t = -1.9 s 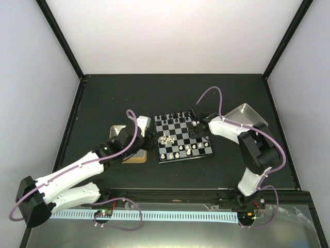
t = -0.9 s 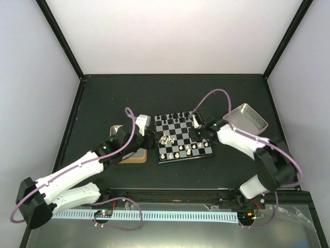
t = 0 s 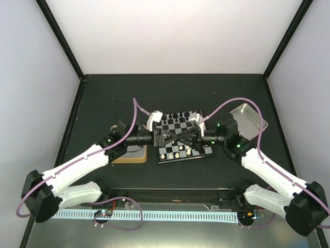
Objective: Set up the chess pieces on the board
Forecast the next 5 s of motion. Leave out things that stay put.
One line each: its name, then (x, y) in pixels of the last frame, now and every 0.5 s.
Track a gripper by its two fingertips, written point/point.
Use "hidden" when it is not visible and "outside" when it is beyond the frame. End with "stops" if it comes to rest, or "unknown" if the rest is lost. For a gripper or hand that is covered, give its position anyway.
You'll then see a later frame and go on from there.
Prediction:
white pawn: hidden hidden hidden (170, 139) hidden hidden hidden (175, 149) stops
robot's left gripper: (173, 136)/(177, 137) (176, 136)/(178, 136) (176, 135)/(177, 135) (169, 136)/(170, 136) (174, 146)/(175, 146) (175, 147)/(176, 147) (173, 146)/(178, 148) (172, 139)/(177, 141) (170, 140)/(174, 142) stops
robot's right gripper: (177, 139)/(177, 137) (177, 139)/(177, 138) (176, 139)/(178, 135) (189, 127)/(196, 123) (202, 127)/(210, 127) stops

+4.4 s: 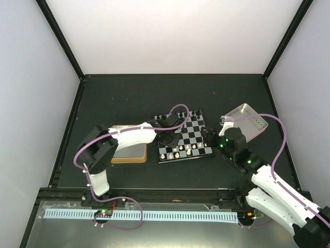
robot's left gripper: (170, 140)/(174, 142) (171, 142)/(174, 143) (172, 141)/(174, 141) (171, 136)/(177, 138) (173, 133)/(179, 135) (174, 133)/(176, 134) (183, 132)/(185, 133) (204, 145)/(206, 147) (204, 146)/(209, 150) (201, 149)/(207, 153) (203, 151)/(205, 153)
robot's right gripper: (202, 128)/(210, 129) (201, 128)/(210, 129) (201, 128)/(210, 129) (200, 129)/(208, 130) (200, 129)/(208, 130) (201, 129)/(209, 130) (212, 127)/(220, 129) (239, 132)/(246, 137) (242, 134)/(249, 140) stops

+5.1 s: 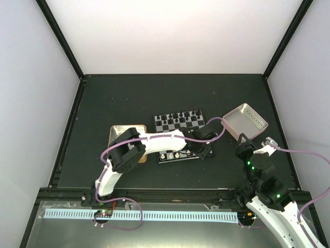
white bishop: hidden hidden hidden hidden (168, 139) (168, 139) hidden hidden hidden (160, 133) hidden
robot's left gripper: (203, 151)/(205, 153) (207, 149)/(209, 151) (206, 148)/(211, 152) (204, 136)/(212, 141) (165, 131)/(173, 134) (134, 122)/(146, 123) (129, 125)/(142, 126) (131, 126)/(143, 128) (132, 127)/(145, 129) (145, 132)/(156, 134) (158, 133)/(161, 134)
robot's right gripper: (242, 134)/(248, 140) (242, 134)/(249, 140) (242, 134)/(249, 140) (240, 134)/(247, 139) (205, 129)/(215, 131) (167, 130)/(176, 129) (167, 137)/(172, 135) (169, 139)/(174, 138) (171, 138)/(174, 137) (164, 133)/(166, 131) (162, 138)/(163, 135)

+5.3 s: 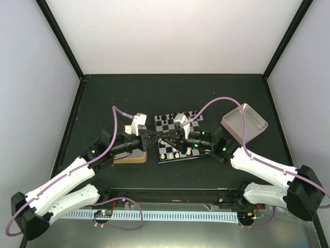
white bishop: hidden (160, 137) (170, 151) hidden hidden hidden hidden hidden hidden (195, 151) (195, 151)
robot's left gripper: (161, 134)/(162, 135) (157, 134)/(158, 134) (169, 147)/(170, 148) (184, 152)/(185, 153) (194, 151)/(195, 152) (197, 152)/(198, 153) (197, 150)/(198, 151) (195, 148)/(198, 151) (196, 144)/(200, 148) (181, 129)/(190, 135) (163, 136)/(166, 137)
robot's right gripper: (162, 138)/(163, 135) (172, 138)/(180, 132) (199, 128)/(211, 130) (212, 130)/(225, 135) (221, 131)/(233, 137) (230, 132)/(242, 139) (229, 132)/(241, 139) (229, 132)/(241, 139) (229, 132)/(241, 139) (220, 131)/(233, 137) (206, 130)/(219, 133)

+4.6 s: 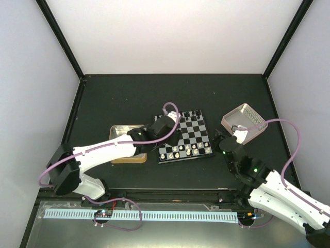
white chess piece: hidden hidden hidden (178, 134) (179, 129) (179, 125) (179, 124) (179, 124) (179, 124) hidden hidden
robot's left gripper: (171, 128)/(182, 133) (162, 138)/(166, 139) (160, 142)/(163, 143) (161, 141)/(163, 142) (166, 146)/(167, 146) (166, 150)/(168, 151) (167, 147)/(172, 149) (168, 149)/(172, 150) (163, 137)/(169, 138) (148, 131)/(155, 133) (146, 132)/(153, 134)
robot's right gripper: (215, 131)/(228, 135) (205, 129)/(218, 133) (207, 128)/(220, 132) (209, 128)/(222, 132) (209, 128)/(221, 132) (209, 128)/(221, 132) (209, 128)/(221, 132) (208, 128)/(221, 132) (191, 127)/(204, 129) (178, 120)/(187, 121) (179, 121)/(186, 122)

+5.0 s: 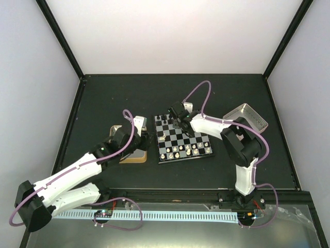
robot's left gripper: (146, 132)/(153, 134) (146, 132)/(154, 134) (146, 132)/(154, 134) (146, 132)/(154, 134) (147, 133)/(154, 134) (147, 133)/(155, 135) (147, 133)/(155, 135) (152, 131)/(161, 132) (161, 132)/(165, 133) (166, 137)/(167, 137) (165, 134)/(166, 134)
robot's right gripper: (179, 121)/(186, 122) (180, 122)/(187, 123) (181, 123)/(189, 124) (180, 126)/(188, 127) (174, 132)/(183, 130) (175, 139)/(181, 136) (176, 138)/(179, 136) (168, 132)/(170, 130) (166, 140)/(167, 137) (166, 141)/(167, 138) (177, 139)/(185, 131)

